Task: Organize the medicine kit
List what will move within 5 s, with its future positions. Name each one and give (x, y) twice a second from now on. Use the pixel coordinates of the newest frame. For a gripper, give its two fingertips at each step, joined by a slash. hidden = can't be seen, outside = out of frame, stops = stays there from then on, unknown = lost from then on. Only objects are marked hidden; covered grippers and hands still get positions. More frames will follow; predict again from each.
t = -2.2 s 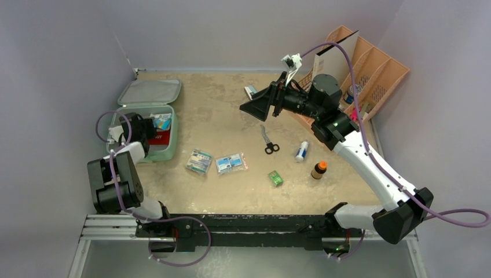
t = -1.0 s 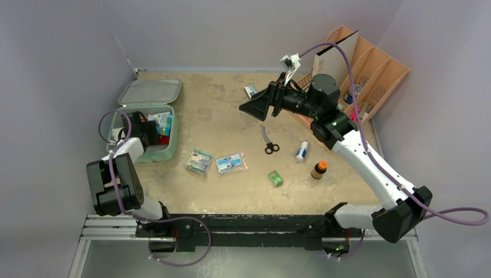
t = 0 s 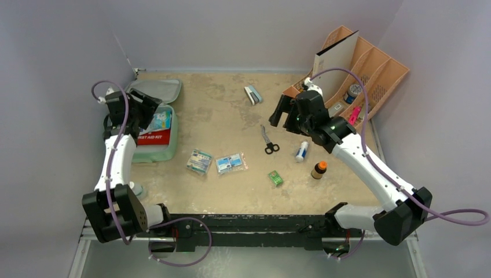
brown bottle with orange cap: (318, 170) (318, 170) (318, 170) (318, 170) (318, 170) (318, 169) (312, 161) (274, 125) (228, 110) (208, 106) (203, 112)
robot's left gripper: (153, 115)/(160, 101) (173, 123)/(185, 116) (174, 129)/(187, 123) (173, 129)/(186, 123) (173, 130)/(186, 124) (173, 130)/(186, 124) (181, 128)/(194, 126) (197, 119)/(210, 119) (204, 118)/(210, 107) (202, 111)/(203, 101) (199, 110)/(199, 101)
robot's right gripper: (271, 118)/(292, 124) (309, 136)/(323, 143) (317, 152)/(331, 160) (321, 159)/(332, 167) (322, 159)/(329, 165) (319, 159)/(327, 167) (320, 153)/(326, 157) (279, 121)/(284, 123) (235, 108)/(237, 111) (220, 104)/(220, 107) (214, 110)/(214, 112)

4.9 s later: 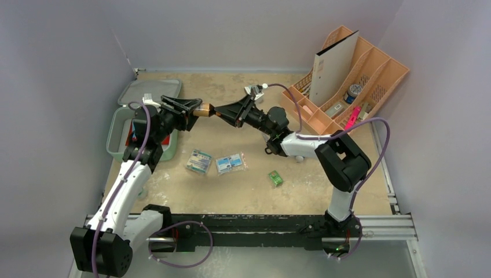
brown bottle with orange cap: (204, 111) (201, 116) (169, 127) (156, 140) (155, 144) (153, 148) stops
robot's left gripper: (200, 111)/(200, 100) (192, 115)/(193, 106) (157, 129)/(159, 119) (146, 141)/(149, 131) (148, 148)/(151, 138) (148, 150)/(151, 138) (143, 149)/(146, 138) (126, 161)/(129, 145) (127, 182)/(129, 166) (126, 191)/(128, 174) (129, 192)/(130, 179)
robot's right gripper: (215, 109)/(215, 112) (214, 114)/(216, 121) (228, 119)/(232, 126) (237, 120)/(242, 125) (238, 123)/(243, 129) (239, 124)/(245, 130) (239, 124)/(245, 130) (239, 128)/(247, 133) stops

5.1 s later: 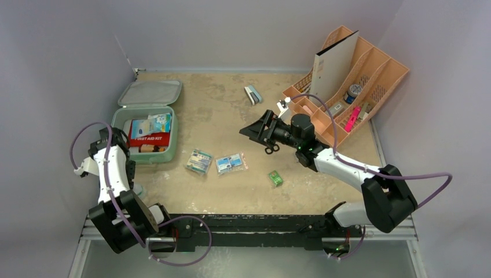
white plastic bottle: (137, 190) (137, 189) hidden hidden hidden hidden (134, 145) (130, 146) stops
robot's left gripper: (129, 190)/(130, 179) (128, 186)/(129, 179) (105, 159)/(106, 152) (108, 129)/(114, 124) (118, 134)/(125, 131) (122, 139)/(129, 137) (127, 140)/(140, 137) (121, 135)/(137, 126) (109, 134)/(114, 128) (113, 138)/(116, 135) (122, 141)/(124, 138)
robot's right gripper: (240, 131)/(249, 136) (240, 131)/(249, 137) (239, 129)/(249, 135) (240, 129)/(250, 134) (240, 129)/(250, 134) (242, 130)/(253, 134) (244, 130)/(255, 134) (243, 129)/(255, 132) stops

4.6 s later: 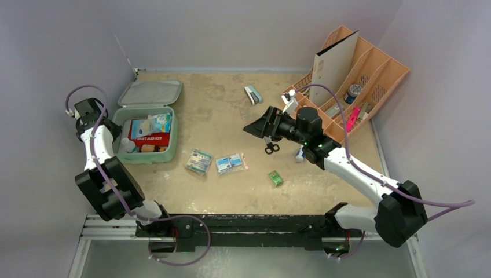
white plastic bottle: (129, 146) (130, 147) (133, 147) (136, 148) (140, 148) (141, 148) (140, 149) stops
robot's left gripper: (115, 137)/(118, 134) (123, 141)/(125, 139) (131, 144)/(133, 140) (140, 144)/(143, 139) (140, 146)/(146, 139) (144, 148)/(149, 142) (142, 150)/(146, 145) (134, 147)/(140, 141) (135, 142)/(142, 135) (147, 142)/(149, 140) (146, 145)/(149, 143)
robot's right gripper: (245, 128)/(257, 130) (243, 127)/(256, 129) (243, 126)/(256, 128) (244, 126)/(256, 128) (245, 129)/(257, 131) (245, 128)/(257, 129) (246, 128)/(257, 129) (247, 129)/(258, 129) (250, 131)/(265, 131) stops

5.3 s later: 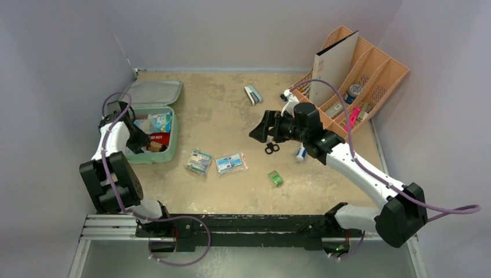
robot's left gripper: (144, 151)/(149, 146) (144, 151)/(147, 148) (135, 152)/(138, 149) (130, 148)/(134, 143) (125, 143)/(127, 139) (120, 146)/(123, 143) (117, 132)/(124, 123) (153, 127)/(164, 121) (187, 146)/(196, 144) (194, 154)/(201, 153) (198, 158)/(202, 157)
robot's right gripper: (250, 133)/(267, 132) (250, 133)/(267, 131) (250, 133)/(267, 131) (251, 132)/(267, 130) (251, 131)/(268, 129) (252, 131)/(268, 129) (254, 130)/(272, 129) (252, 139)/(269, 139) (256, 137)/(274, 135) stops

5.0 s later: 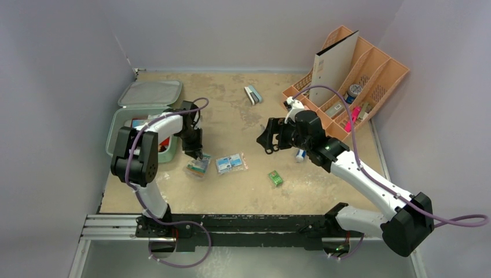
clear bag of green-striped bandages: (198, 165) (195, 158) (179, 137) (156, 128) (156, 135) (155, 137) (150, 138) stops
robot's left gripper: (198, 158)/(202, 157) (199, 155)/(200, 155) (172, 126)/(173, 125) (143, 125)/(144, 124) (145, 138)/(145, 137) (147, 141)/(146, 138) (148, 143)/(147, 135) (153, 141)/(152, 136) (158, 143)/(158, 137) (158, 134)/(160, 127) (176, 119)/(182, 116)

